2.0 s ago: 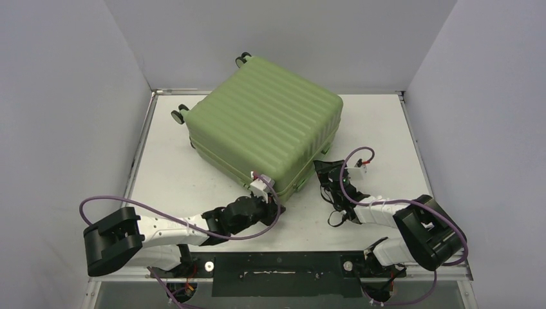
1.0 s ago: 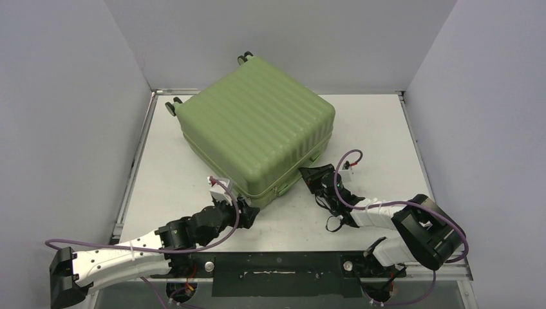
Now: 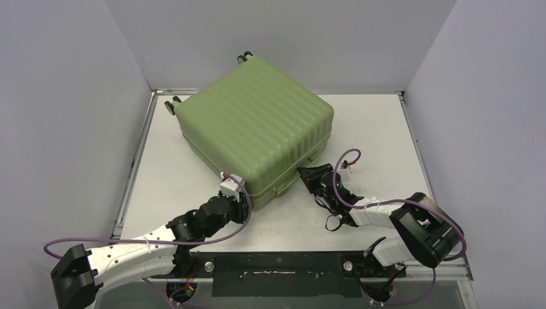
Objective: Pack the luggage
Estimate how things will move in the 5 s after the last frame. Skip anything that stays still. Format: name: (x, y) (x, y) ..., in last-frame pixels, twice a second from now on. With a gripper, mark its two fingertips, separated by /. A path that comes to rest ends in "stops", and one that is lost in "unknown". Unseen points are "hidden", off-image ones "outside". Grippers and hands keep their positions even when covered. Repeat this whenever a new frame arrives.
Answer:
robot's left gripper: (249, 202)/(253, 204) (254, 206)/(254, 207) (258, 208)/(258, 208) (282, 210)/(282, 210) (270, 196)/(283, 206) (240, 203)/(261, 211) (238, 198)/(261, 204) (239, 196)/(259, 202) (243, 202)/(262, 208) (243, 200)/(263, 206) (241, 198)/(262, 204)

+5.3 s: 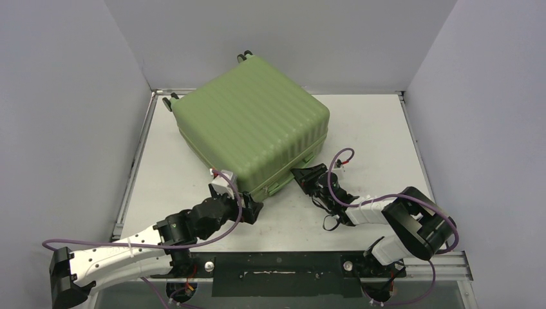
green hard-shell suitcase: (250, 127) (250, 127) (250, 126) (249, 125) (248, 124) (244, 124) (235, 126) (235, 128) (235, 126) (240, 125) (276, 125)
robot's left gripper: (241, 197)/(262, 203) (243, 196)/(264, 204) (247, 196)/(265, 204) (253, 196)/(267, 203) (263, 197)/(275, 204) (290, 205)/(303, 216) (268, 190)/(287, 202) (229, 200)/(248, 203) (229, 197)/(251, 201) (225, 185)/(250, 187) (249, 172)/(273, 180)
robot's right gripper: (291, 173)/(292, 176) (291, 172)/(292, 175) (293, 170)/(294, 173) (295, 167)/(296, 170) (299, 163)/(301, 166) (283, 171)/(284, 174) (275, 179)/(276, 182) (276, 179)/(282, 186) (280, 172)/(285, 178) (290, 173)/(292, 176) (313, 183)/(314, 186)

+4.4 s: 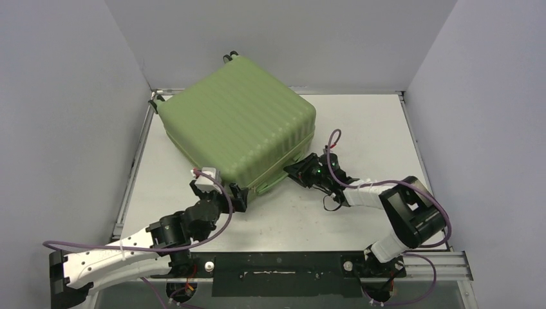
green hard-shell suitcase: (235, 125) (272, 125) (294, 125) (294, 125) (292, 125) stops
robot's left gripper: (223, 186)/(247, 188) (248, 175)/(271, 182) (241, 174)/(263, 182) (248, 199)/(266, 206) (247, 186)/(264, 193) (247, 186)/(262, 192) (250, 187)/(252, 188) (251, 190)/(252, 190) (257, 190)/(257, 190) (260, 187)/(260, 188) (277, 204)/(277, 204)
robot's right gripper: (286, 172)/(288, 175) (312, 182)/(313, 186) (313, 183)/(314, 186) (310, 182)/(311, 185) (308, 182)/(310, 185) (307, 182)/(308, 185) (306, 182)/(307, 185) (306, 181)/(307, 185) stops

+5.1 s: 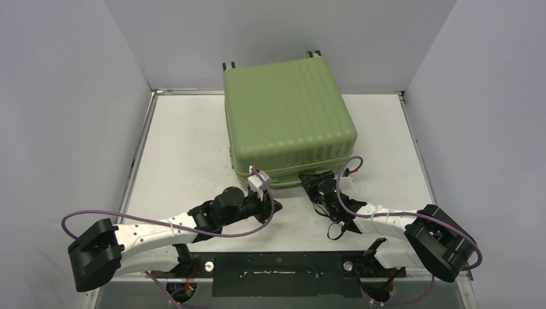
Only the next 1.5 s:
robot's left gripper: (283, 206)/(283, 206) (278, 188)/(290, 200) (229, 167)/(254, 167) (211, 159)/(238, 153)
robot's right gripper: (299, 179)/(300, 182) (298, 182)/(301, 188) (316, 186)/(332, 195) (320, 155)/(343, 158)

